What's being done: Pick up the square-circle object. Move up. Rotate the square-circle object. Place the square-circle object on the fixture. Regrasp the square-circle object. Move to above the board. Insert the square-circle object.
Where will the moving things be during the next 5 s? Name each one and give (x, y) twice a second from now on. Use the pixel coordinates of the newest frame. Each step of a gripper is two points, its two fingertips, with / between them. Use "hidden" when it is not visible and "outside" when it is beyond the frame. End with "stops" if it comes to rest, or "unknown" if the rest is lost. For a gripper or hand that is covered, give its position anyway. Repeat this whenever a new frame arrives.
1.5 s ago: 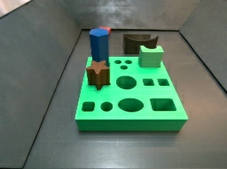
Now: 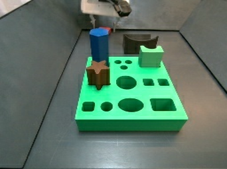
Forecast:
red square-circle peg: (103, 33) (103, 33) (103, 33) (102, 32) (101, 31) (100, 29) (101, 22) (101, 15) (105, 16) (107, 17) (108, 17)
gripper: (114, 32)/(97, 30) (111, 37)/(94, 35) (109, 39)/(92, 38) (104, 39)/(97, 38) (103, 39)/(96, 38) (104, 33)/(96, 33) (106, 26)/(98, 26) (106, 21)/(97, 20) (105, 22)/(98, 20) (104, 22)/(99, 20) (103, 22)/(100, 19)

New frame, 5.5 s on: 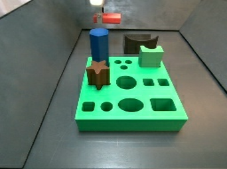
red square-circle peg: (107, 18) (107, 19) (106, 20) (104, 20) (102, 21) (99, 23) (100, 34) hidden hidden hidden hidden
gripper: (101, 22)/(102, 19) (100, 22)/(103, 19) (98, 22)/(105, 20) (97, 22)/(106, 20) (97, 21)/(106, 21) (97, 22)/(106, 22) (97, 34)/(106, 34) (94, 43)/(110, 43) (93, 36)/(112, 35) (92, 23)/(112, 23) (91, 22)/(111, 20)

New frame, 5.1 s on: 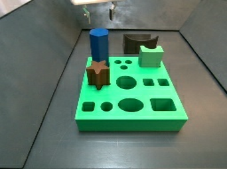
gripper: (92, 23)/(111, 20) (93, 24)/(109, 19) (96, 25)/(106, 19) (100, 25)/(103, 19) (103, 25)/(100, 19) (106, 25)/(97, 19) (109, 24)/(94, 20) (111, 23)/(92, 21) (112, 22)/(91, 22) (111, 30)/(91, 30) (111, 40)/(92, 40)

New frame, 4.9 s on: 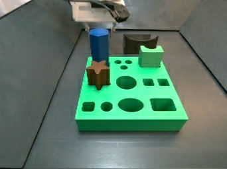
red square-circle peg: hidden hidden hidden (99, 23) (99, 10) (103, 2) (116, 0) (129, 1) (137, 1) (140, 0) (141, 10)
gripper: (111, 39)/(92, 38) (106, 43)/(98, 43) (106, 34)/(97, 34) (106, 24)/(97, 24) (106, 8)/(96, 9) outside outside outside/(122, 0) (139, 1)/(129, 2) (146, 2)/(136, 2) (147, 6)/(137, 5)

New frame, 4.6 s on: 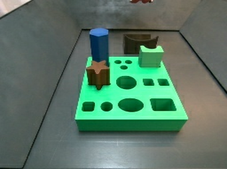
red square-circle peg: (140, 0) (141, 12) (141, 24) (142, 36) stops
gripper: (147, 2)/(137, 2) (146, 10)/(136, 9) (144, 29)/(135, 29) (144, 43)/(135, 43) (149, 44)/(130, 43) (153, 30)/(132, 30) (156, 18)/(133, 16) (162, 2)/outside (162, 2)/outside (161, 1)/outside outside

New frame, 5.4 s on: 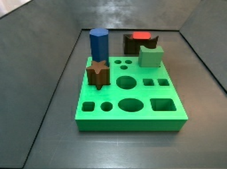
red square-circle peg: (141, 38) (141, 38) (141, 38) (141, 38) (141, 38) (141, 38) (140, 36) (138, 29) (138, 19) hidden hidden
gripper: outside outside outside (153, 16)/(130, 15) (150, 30)/(129, 30) (150, 38)/(129, 38) (144, 39)/(135, 39) (143, 30)/(133, 29) (144, 13)/(133, 12) outside outside

